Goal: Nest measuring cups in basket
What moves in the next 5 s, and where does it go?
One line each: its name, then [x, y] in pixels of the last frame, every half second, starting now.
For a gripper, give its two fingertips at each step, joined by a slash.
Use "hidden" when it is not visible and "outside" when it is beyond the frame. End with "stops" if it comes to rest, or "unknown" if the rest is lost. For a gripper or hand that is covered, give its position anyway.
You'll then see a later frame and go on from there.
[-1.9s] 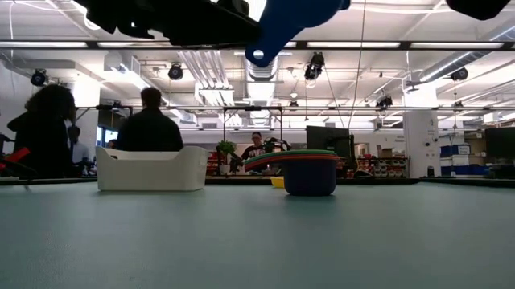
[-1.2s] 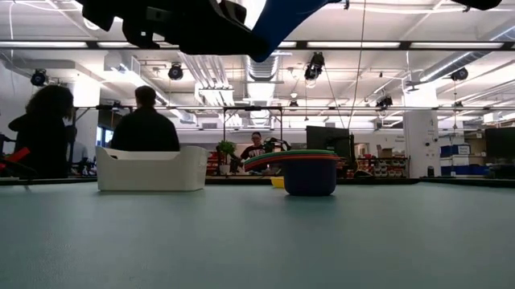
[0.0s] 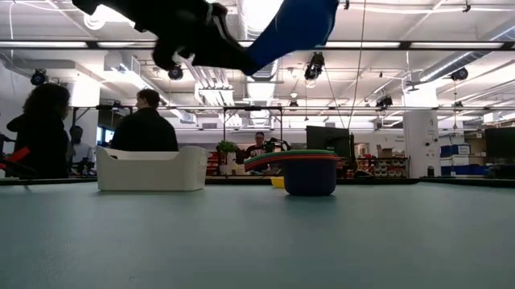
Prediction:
blue measuring cup: [296, 29] [295, 76] [291, 106] [295, 116] [294, 120] [299, 126] [299, 136] [299, 146] [299, 159] stops
left gripper: [257, 70]/[254, 62] [247, 92]/[250, 85] [245, 116]/[246, 105] [249, 124]/[248, 114] [254, 131]/[252, 121] [257, 133]/[255, 126] [245, 141]/[252, 136] [233, 149]/[249, 146] [226, 135]/[234, 122] [216, 72]/[221, 64] [205, 42]/[208, 37]
right gripper: outside outside [338, 20]/[335, 14] [339, 24]/[336, 18] [340, 25]/[336, 18] [340, 25]/[336, 18] [340, 25]/[336, 18] [340, 25]/[336, 18] [338, 28]/[335, 21] [331, 43]/[326, 36] [308, 56]/[302, 48]

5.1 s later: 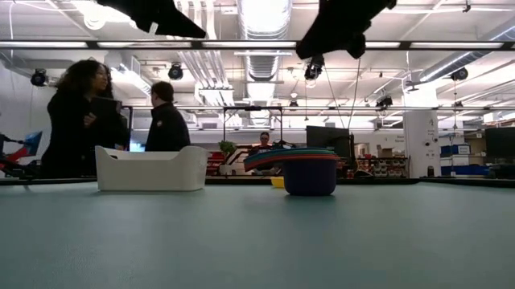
yellow measuring cup: [286, 181] [286, 181] [286, 181] [286, 181] [286, 181] [286, 181] [286, 181] [285, 177] [281, 136] [280, 60] [296, 16]
left gripper: [203, 38]/[206, 33] [205, 28]/[208, 23] [205, 30]/[208, 25] [204, 31]/[207, 26] [204, 32]/[207, 27] [204, 32]/[207, 27] [204, 32]/[207, 27] [204, 32]/[207, 27] [204, 28]/[208, 23] [208, 9]/[211, 4] outside
right gripper: [303, 59]/[296, 50] [282, 67]/[277, 60] [290, 108]/[284, 102] [298, 149]/[292, 144] [303, 175]/[297, 170] [303, 177]/[298, 173] [304, 180]/[299, 177] [303, 176]/[298, 173] [302, 143]/[296, 138] [309, 87]/[297, 77] [318, 33]/[300, 53]

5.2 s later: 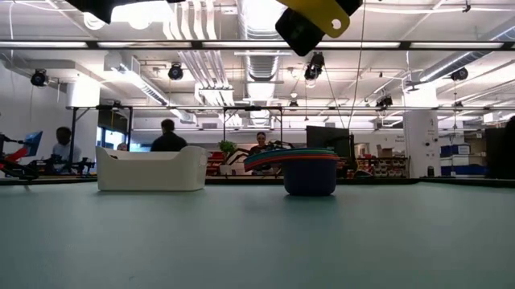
yellow measuring cup: [304, 2] [304, 2] [304, 2] [296, 8] [279, 32] [259, 79] [264, 106] [278, 117] [285, 127] [294, 134] [298, 138]
left gripper: outside outside outside outside outside [260, 54]/[265, 49] [277, 85]/[281, 80] [291, 96]/[296, 91] [300, 106]/[305, 101] [310, 112]/[315, 107] [314, 117]/[319, 113]
right gripper: [322, 11]/[301, 47] [322, 11]/[301, 47] [322, 11]/[301, 47] [332, 9]/[312, 22] [331, 12]/[317, 9] [321, 18]/[314, 12] outside outside outside outside outside

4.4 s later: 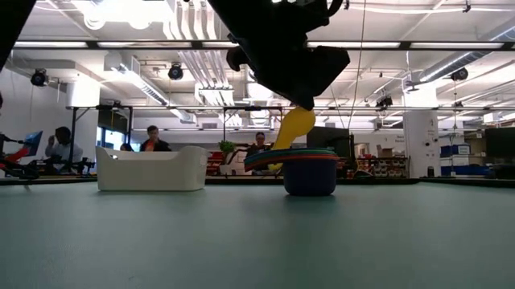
yellow measuring cup: [294, 133] [297, 137] [300, 141] [303, 153] stops
left gripper: [309, 111]/[314, 106] [313, 116]/[318, 111] [317, 122]/[322, 117] [323, 121]/[328, 116] [298, 98]/[304, 92] [280, 100]/[286, 93] [276, 125]/[281, 119] [271, 150]/[276, 144] [265, 155]/[270, 150] [264, 152]/[268, 149] [265, 151]/[269, 148]

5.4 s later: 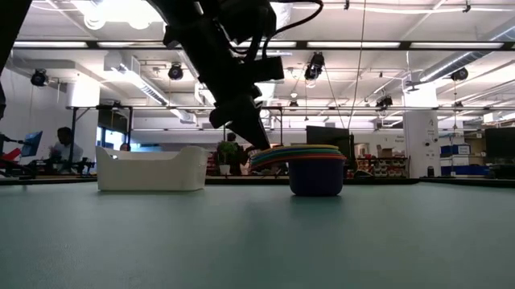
left gripper: [266, 152]/[270, 149] [268, 132]/[273, 129] [278, 140]/[282, 136] [271, 165]/[276, 162] [267, 165]/[271, 161] [256, 162]/[261, 158] [264, 140]/[269, 136] [266, 138]/[270, 134] [265, 145]/[269, 142] [265, 149]/[269, 146] [265, 151]/[269, 148]

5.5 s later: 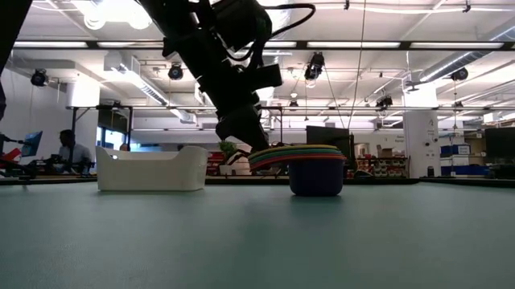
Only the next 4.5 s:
left gripper: [265, 153]/[270, 150] [273, 136]/[277, 132] [291, 109]/[295, 104] [316, 107]/[320, 101] [335, 122]/[339, 116] [332, 139]/[337, 133] [322, 147]/[327, 143] [313, 149]/[318, 145] [315, 144]/[319, 140] [324, 134]/[329, 129]

